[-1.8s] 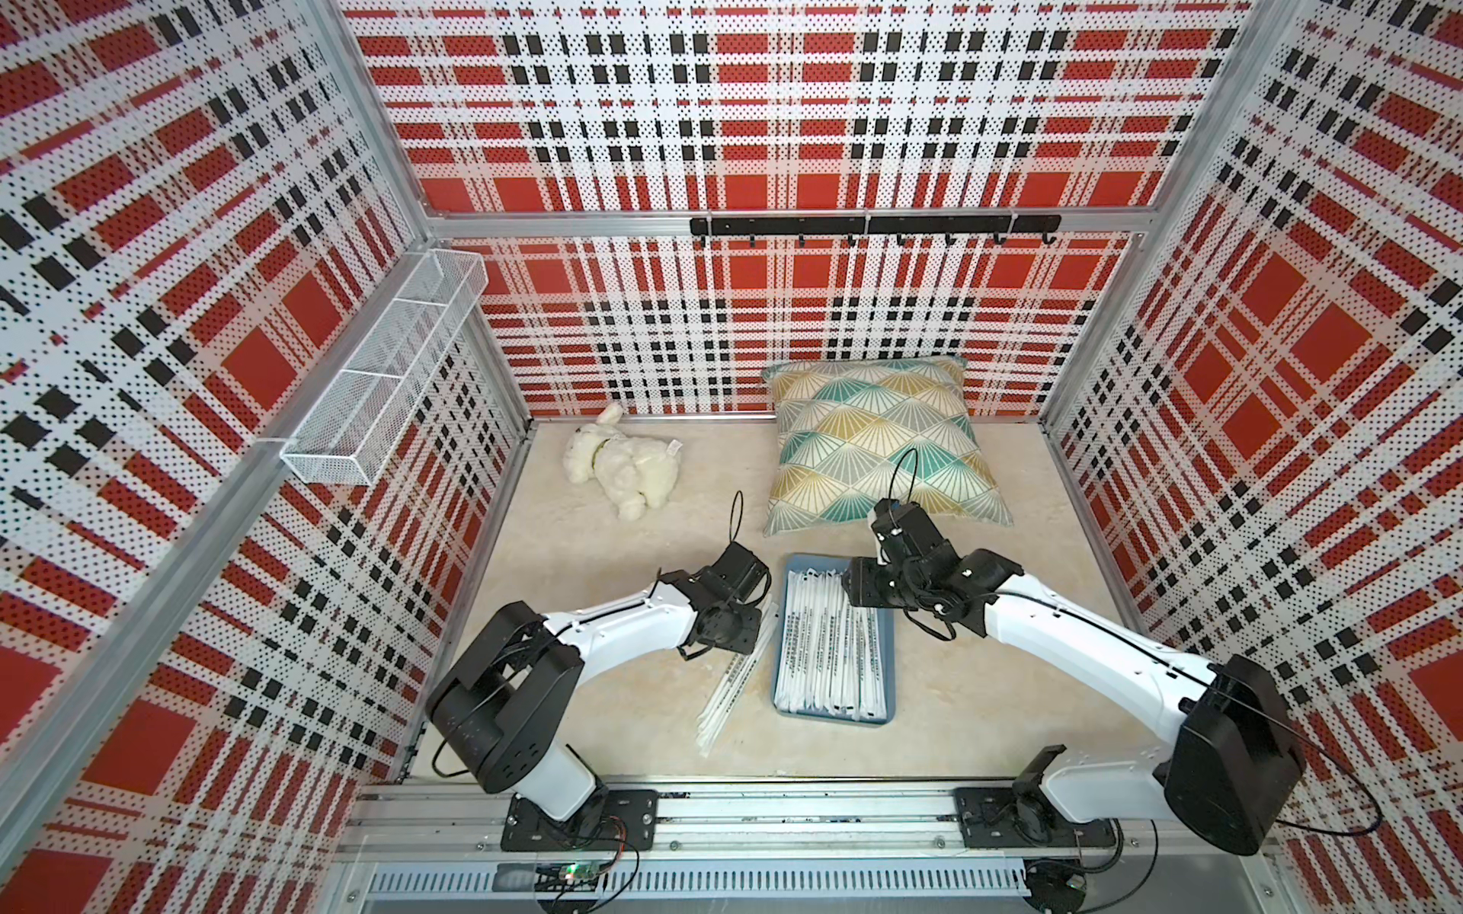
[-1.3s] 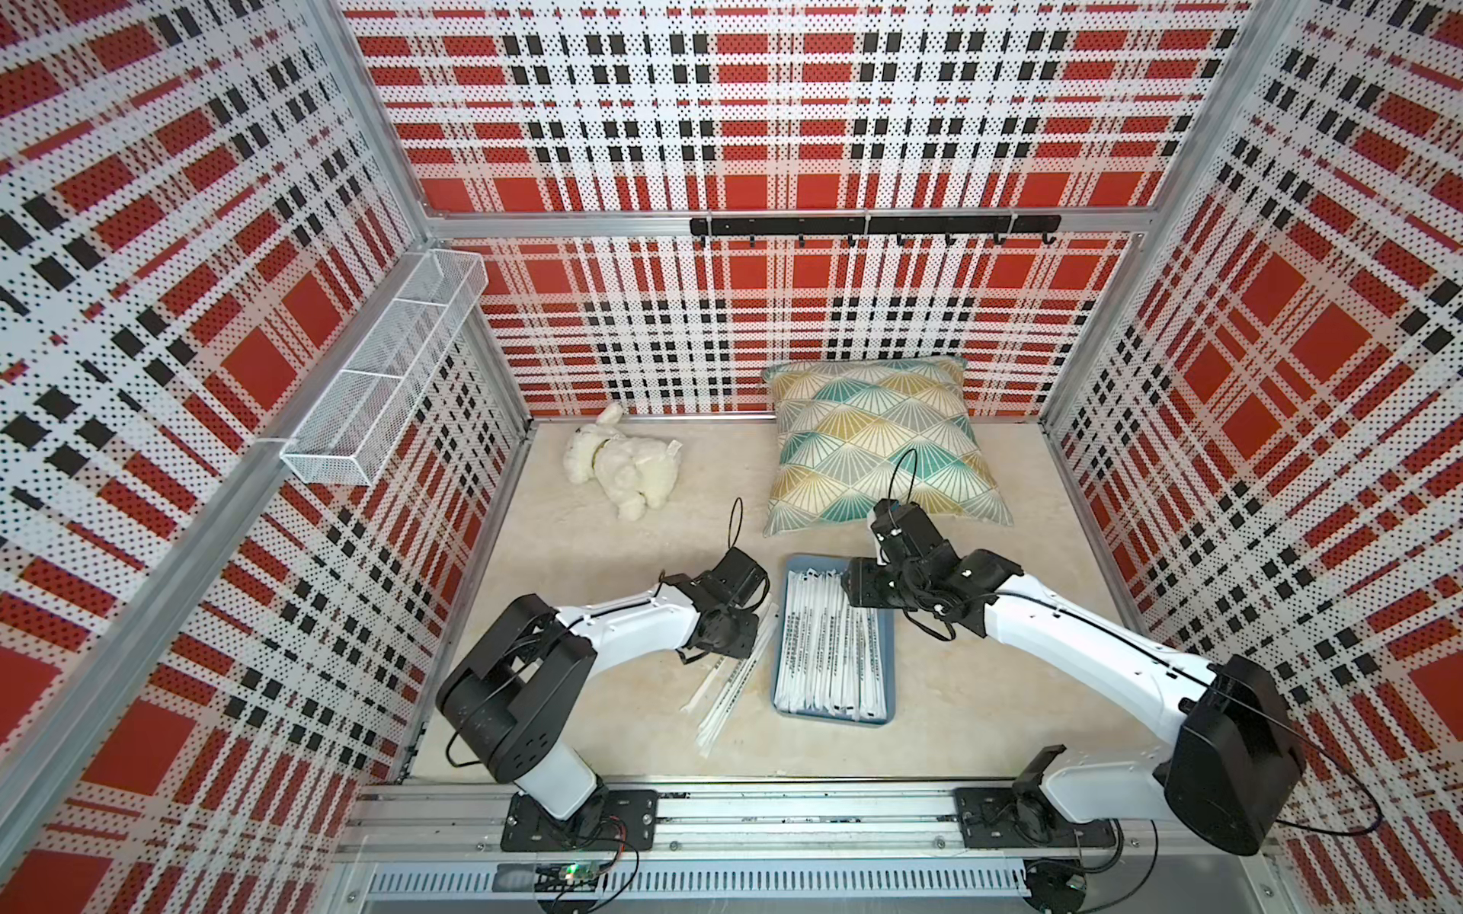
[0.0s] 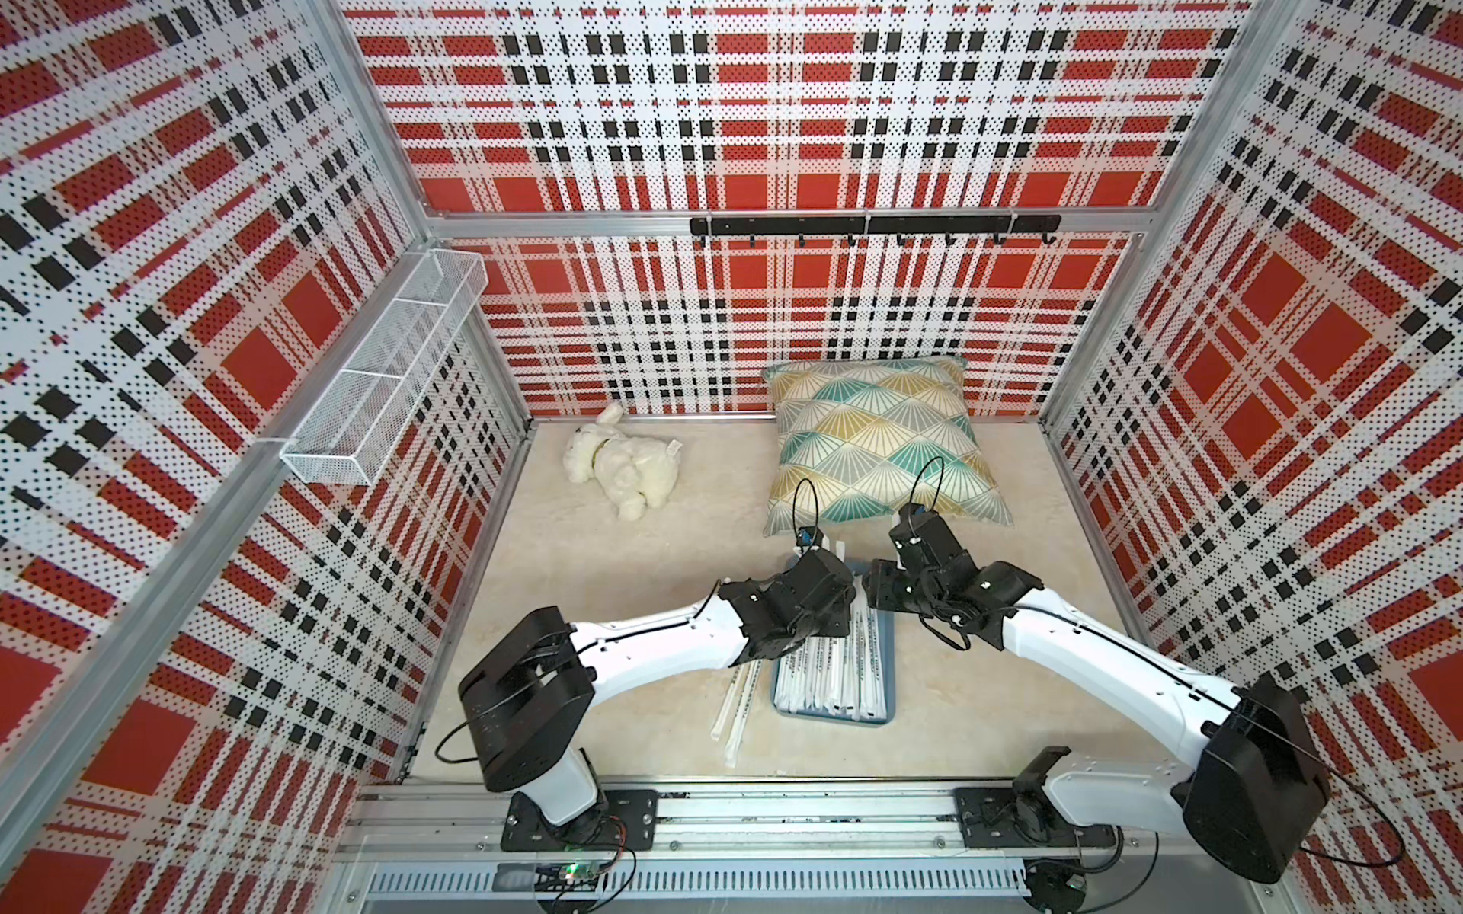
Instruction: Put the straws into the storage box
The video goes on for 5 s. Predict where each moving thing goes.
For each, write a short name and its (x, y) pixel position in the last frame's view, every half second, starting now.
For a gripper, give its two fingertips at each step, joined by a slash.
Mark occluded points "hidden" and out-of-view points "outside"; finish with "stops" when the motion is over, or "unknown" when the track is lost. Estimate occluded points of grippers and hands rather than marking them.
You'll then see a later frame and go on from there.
paper-wrapped straw: (736, 681) (736, 681) (736, 681) (736, 681) (736, 681) (736, 681) (736, 681) (732, 677) (751, 666) (789, 651) (818, 640)
robot's left gripper: (836, 604)/(838, 604) (827, 624)/(828, 624) (866, 626)/(868, 626) (876, 638)/(878, 638) (879, 634)/(885, 633) (850, 621)/(872, 620) (729, 635)/(752, 641) (731, 649)/(746, 654) (715, 617)/(716, 617) (826, 609)/(827, 609) (813, 622)/(824, 622)
robot's right gripper: (862, 582)/(890, 584) (862, 581)/(889, 584) (870, 575)/(897, 579) (874, 577)/(901, 580) (873, 576)/(900, 579) (872, 575)/(898, 579) (879, 615)/(917, 617) (899, 621)/(936, 627) (903, 619)/(938, 626) (893, 614)/(926, 622) (891, 611)/(923, 619)

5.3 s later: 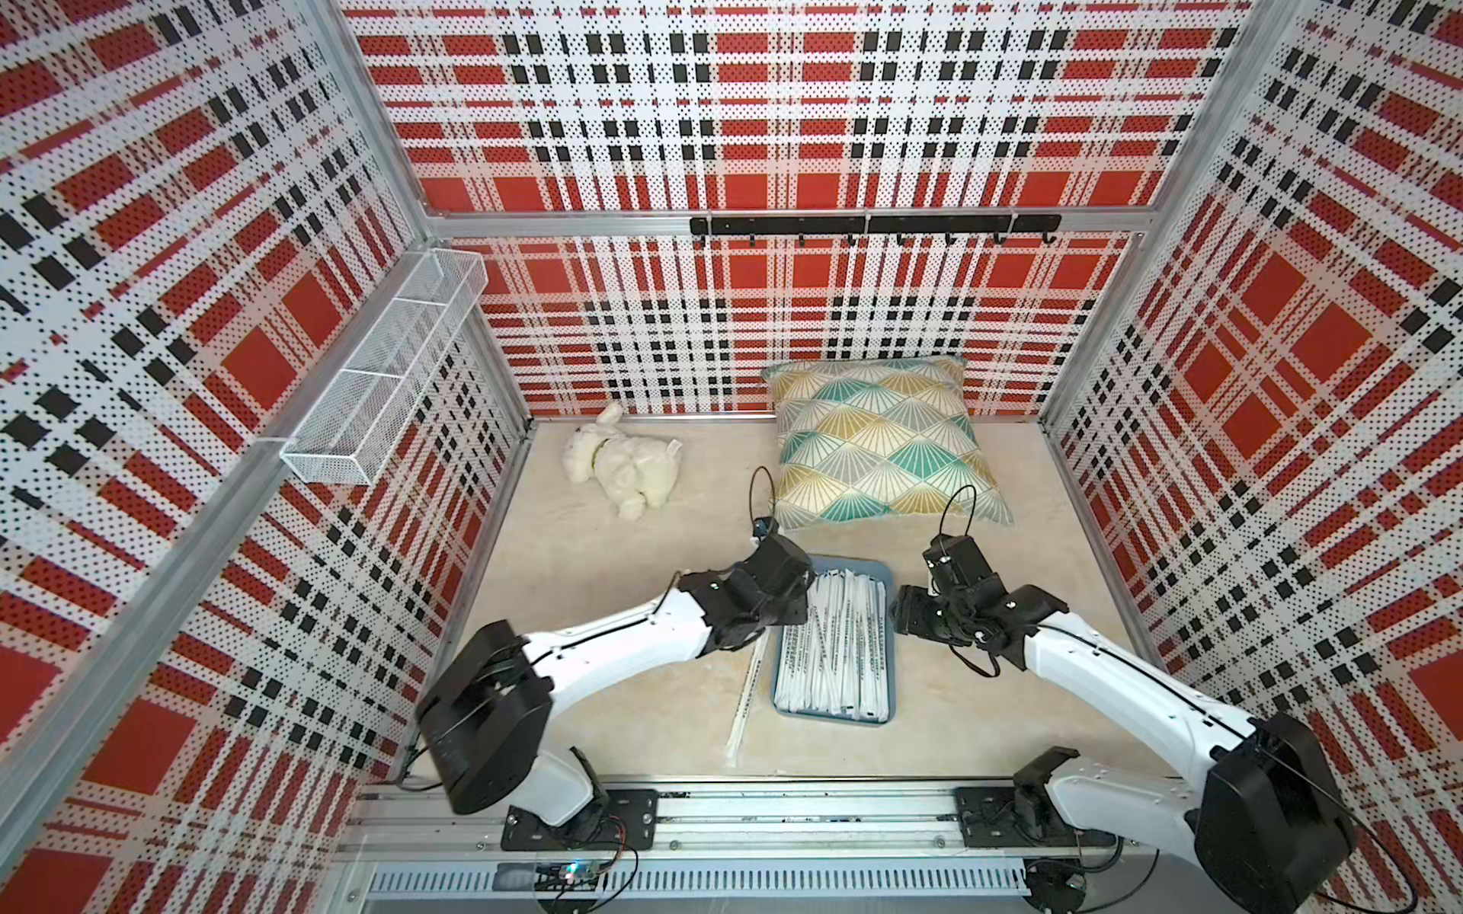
paper-wrapped straw: (745, 697) (745, 697) (745, 697) (745, 697) (749, 704) (750, 706) (750, 706) (750, 706) (758, 692) (796, 620) (819, 637)
robot's left gripper: (782, 596)/(802, 595) (736, 651)/(753, 655) (737, 657)/(753, 661) (743, 649)/(760, 654) (745, 651)/(757, 655) (730, 641)/(748, 645) (740, 672)/(757, 675) (748, 693)/(764, 696) (744, 684)/(745, 684) (742, 588)/(743, 588) (822, 645)/(823, 645)

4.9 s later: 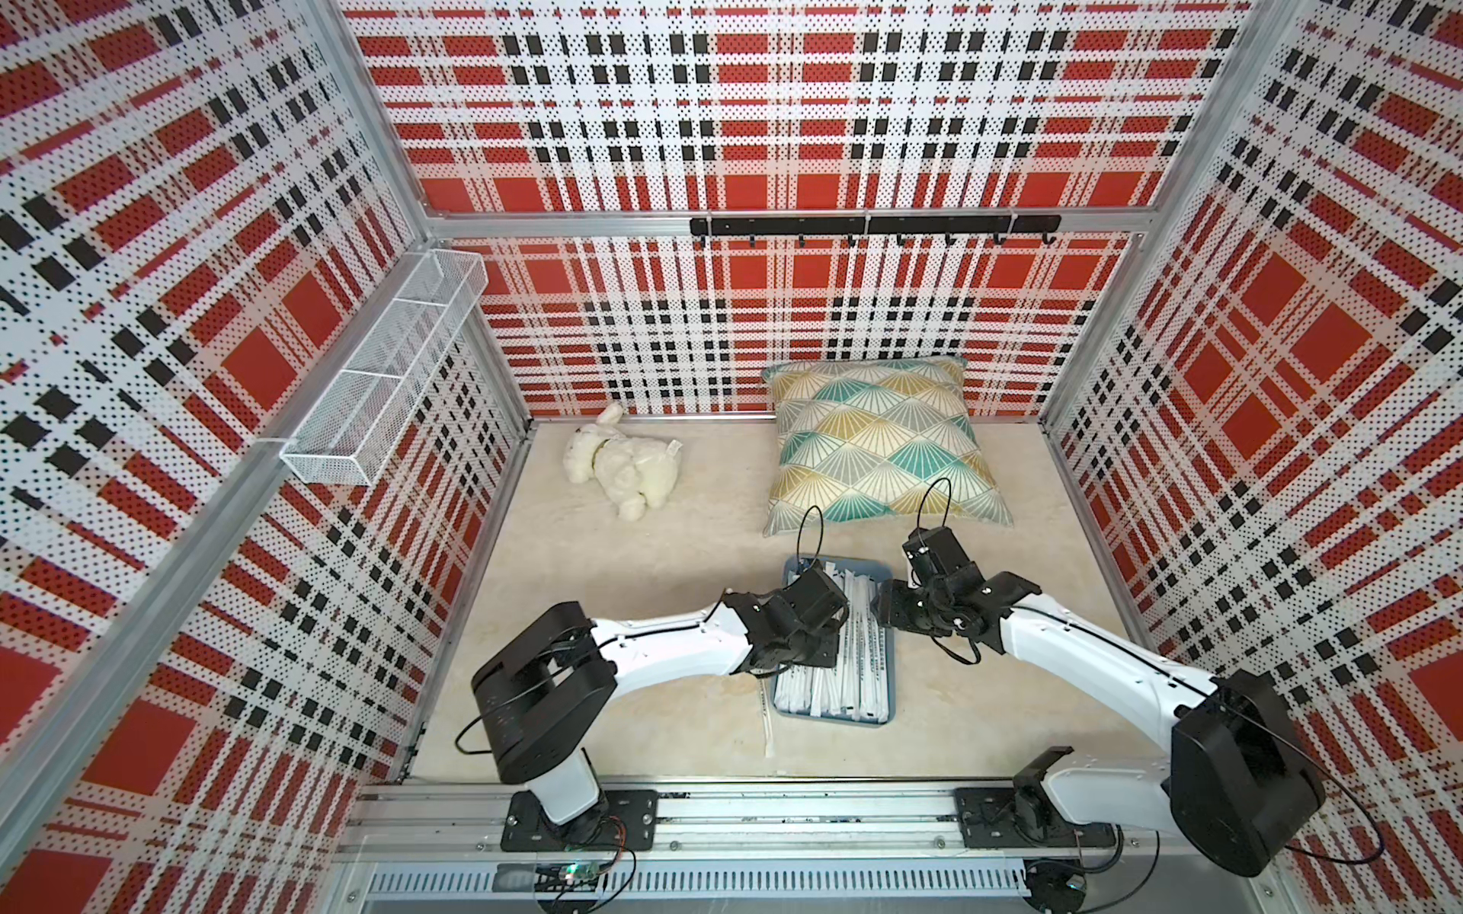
paper-wrapped straw: (766, 697) (766, 697) (766, 697) (766, 697) (756, 696) (769, 642) (798, 627) (805, 637) stops
robot's left gripper: (824, 643)/(826, 643) (798, 651)/(799, 651) (794, 633)/(809, 634) (724, 646)/(747, 646) (743, 655)/(765, 657) (742, 622)/(744, 622) (813, 592)/(815, 592) (804, 615)/(805, 615) (805, 618)/(807, 617) (812, 623)/(814, 622) (800, 614)/(813, 612)

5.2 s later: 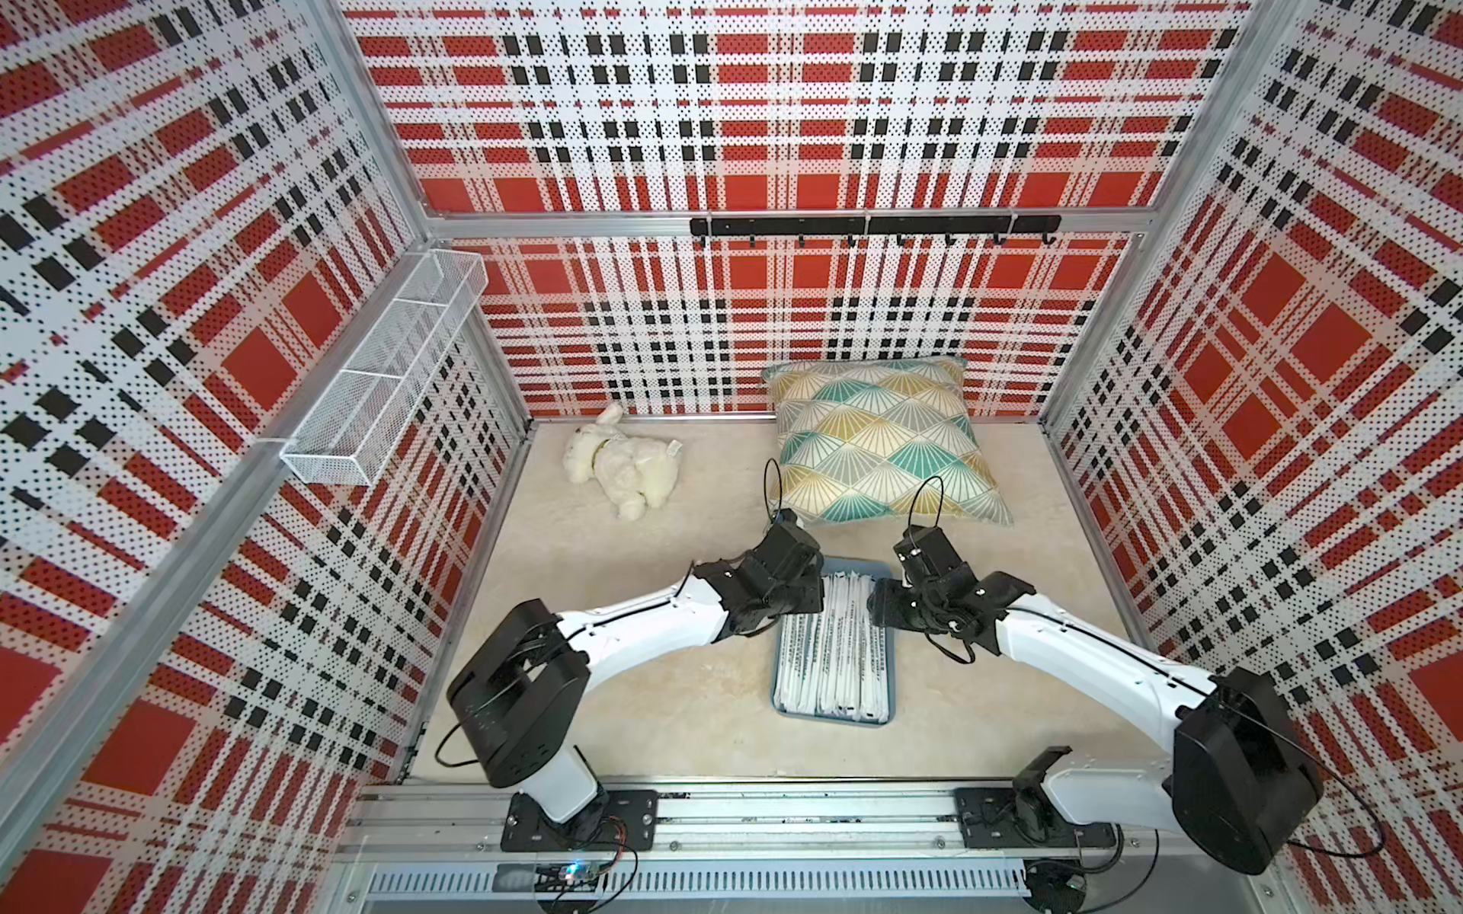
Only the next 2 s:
robot's left gripper: (806, 589)/(823, 588) (653, 544)/(698, 543) (538, 561)/(592, 541) (555, 546)/(613, 532) (550, 543)/(608, 526)
robot's right gripper: (869, 604)/(900, 609) (960, 526)/(1021, 542) (996, 540)/(1052, 560) (976, 534)/(1034, 544) (977, 532)/(1034, 543)

